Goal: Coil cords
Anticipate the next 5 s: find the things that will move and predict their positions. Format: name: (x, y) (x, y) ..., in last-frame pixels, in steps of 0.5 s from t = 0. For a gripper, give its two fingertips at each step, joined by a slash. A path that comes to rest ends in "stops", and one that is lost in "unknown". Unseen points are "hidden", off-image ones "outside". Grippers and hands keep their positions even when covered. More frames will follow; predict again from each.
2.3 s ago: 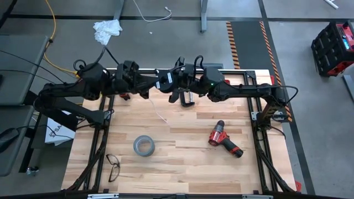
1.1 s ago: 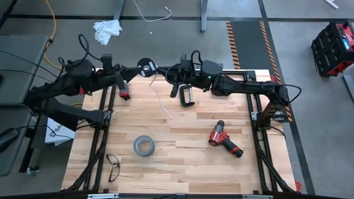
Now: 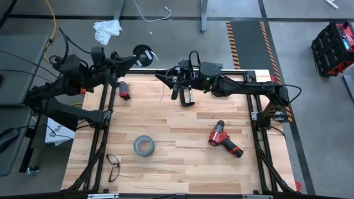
black cord spool: (143, 56) (142, 56) (144, 56) (145, 56) (146, 56) (147, 57) (148, 58) (159, 60) (166, 55) (172, 66) (171, 74)
white cord: (163, 76) (163, 76) (166, 75) (167, 74) (168, 74) (169, 75) (169, 76) (165, 78) (163, 82) (162, 86) (161, 86)
robot's left gripper: (138, 57)/(138, 57) (137, 58)/(137, 58) (139, 58)/(139, 58) (141, 57)/(141, 58) (141, 57)/(141, 57) (141, 58)/(141, 58) (142, 58)/(142, 58) (152, 60)/(152, 60) (160, 52)/(160, 52) (167, 65)/(167, 65) (167, 74)/(167, 74)
robot's right gripper: (156, 75)/(157, 72) (157, 75)/(158, 71) (161, 71)/(163, 65) (161, 69)/(164, 64) (162, 70)/(165, 64) (161, 70)/(164, 65) (162, 69)/(164, 67) (158, 78)/(158, 78) (157, 84)/(157, 84) (155, 88)/(155, 88) (156, 82)/(156, 82)

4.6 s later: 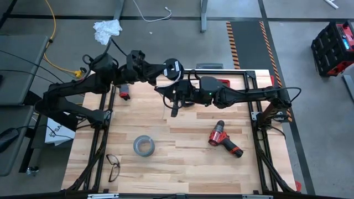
black cord spool: (173, 70) (171, 75) (169, 83) (164, 89) (157, 89) (153, 83) (149, 69) (151, 64) (149, 58) (148, 57) (147, 55)
white cord: (161, 87) (161, 86) (163, 92) (164, 96) (165, 92) (166, 86) (168, 81) (167, 79) (163, 74) (163, 71) (163, 69)
robot's left gripper: (167, 67)/(167, 67) (167, 74)/(167, 74) (168, 80)/(168, 80) (158, 87)/(158, 87) (151, 87)/(151, 87) (149, 83)/(149, 83) (144, 67)/(144, 67) (147, 62)/(147, 62) (145, 58)/(145, 58) (141, 56)/(141, 56) (141, 55)/(141, 55)
robot's right gripper: (155, 88)/(155, 88) (156, 80)/(156, 80) (157, 78)/(157, 78) (157, 76)/(157, 76) (157, 72)/(157, 72) (159, 70)/(159, 70) (160, 70)/(160, 70) (160, 71)/(160, 71) (159, 73)/(160, 72) (159, 74)/(161, 70) (162, 69)/(165, 65)

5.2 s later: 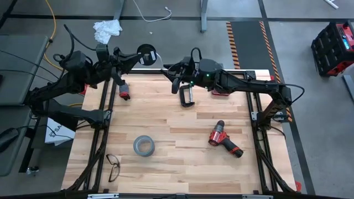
black cord spool: (147, 55) (148, 54) (151, 56) (149, 54) (149, 54) (148, 53) (148, 51) (148, 52) (150, 55) (152, 57) (154, 58)
robot's left gripper: (141, 54)/(141, 54) (142, 53)/(142, 54) (145, 55)/(145, 55) (143, 54)/(143, 54) (143, 54)/(143, 54) (143, 52)/(143, 53) (142, 51)/(142, 51) (142, 51)/(142, 51) (144, 53)/(144, 53) (146, 56)/(146, 56) (148, 58)/(148, 58)
robot's right gripper: (161, 71)/(163, 67) (160, 73)/(163, 68) (160, 74)/(162, 70) (161, 74)/(162, 70) (162, 73)/(162, 73) (162, 74)/(162, 74) (162, 75)/(162, 75) (162, 76)/(162, 76) (162, 77)/(162, 77) (162, 78)/(162, 78) (163, 80)/(163, 80)

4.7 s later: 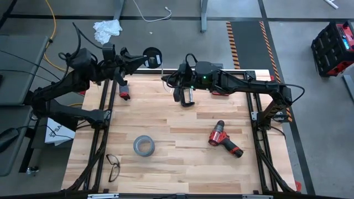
black cord spool: (152, 58) (155, 58) (158, 60) (159, 62) (164, 67) (162, 62) (162, 63) (163, 62) (161, 59) (157, 55) (153, 51)
robot's left gripper: (147, 57)/(147, 57) (150, 58)/(150, 58) (153, 59)/(153, 59) (154, 61)/(154, 61) (159, 65)/(159, 66) (157, 61)/(157, 61) (157, 61)/(157, 61) (158, 60)/(158, 60) (156, 57)/(156, 57) (151, 53)/(151, 53) (145, 47)/(145, 47)
robot's right gripper: (162, 78)/(162, 78) (163, 80)/(163, 80) (164, 81)/(164, 81) (163, 82)/(163, 82) (163, 83)/(163, 83) (164, 85)/(164, 85) (164, 87)/(164, 87) (163, 90)/(163, 90) (160, 88)/(160, 88) (160, 88)/(160, 88) (159, 82)/(159, 82)

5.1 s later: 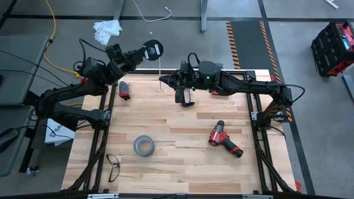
black cord spool: (153, 50) (149, 45) (145, 41) (145, 41) (161, 43) (170, 52) (168, 55) (165, 53) (166, 53) stops
white cord: (160, 71) (159, 66) (158, 61) (161, 59) (162, 66) (168, 71) (169, 73) (169, 71) (171, 70) (174, 66) (174, 63)
robot's left gripper: (145, 47)/(145, 47) (140, 44)/(140, 44) (136, 39)/(135, 40) (138, 41)/(138, 41) (153, 41)/(153, 41) (166, 51)/(166, 51) (160, 51)/(160, 51) stops
robot's right gripper: (159, 81)/(159, 81) (159, 82)/(160, 79) (159, 82)/(160, 79) (159, 81)/(159, 81) (152, 90)/(152, 90) (153, 89)/(153, 89) (154, 91)/(154, 91) (154, 90)/(154, 90) (154, 86)/(154, 86) (156, 71)/(156, 71) (148, 69)/(148, 69)

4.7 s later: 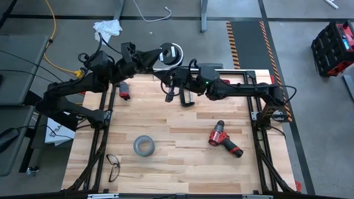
black cord spool: (169, 54) (166, 55) (162, 56) (160, 54) (163, 51) (164, 62) (164, 64) (166, 68) (168, 72) (159, 79) (150, 86)
white cord: (175, 65) (173, 62) (172, 59) (168, 63) (165, 70) (171, 74) (172, 72) (172, 75) (172, 78) (161, 75) (149, 72)
robot's left gripper: (162, 51)/(162, 51) (159, 50)/(159, 50) (152, 50)/(152, 50) (154, 53)/(154, 53) (155, 44)/(155, 44) (159, 58)/(159, 58) (158, 60)/(158, 60) (161, 60)/(161, 60) (161, 67)/(161, 67) (161, 80)/(161, 79) (146, 82)/(146, 82)
robot's right gripper: (154, 71)/(154, 71) (148, 71)/(148, 71) (153, 77)/(153, 77) (156, 82)/(156, 82) (155, 96)/(155, 96) (153, 89)/(153, 89) (150, 80)/(150, 80) (152, 73)/(152, 73) (150, 73)/(150, 73) (150, 72)/(150, 72) (153, 64)/(153, 64)

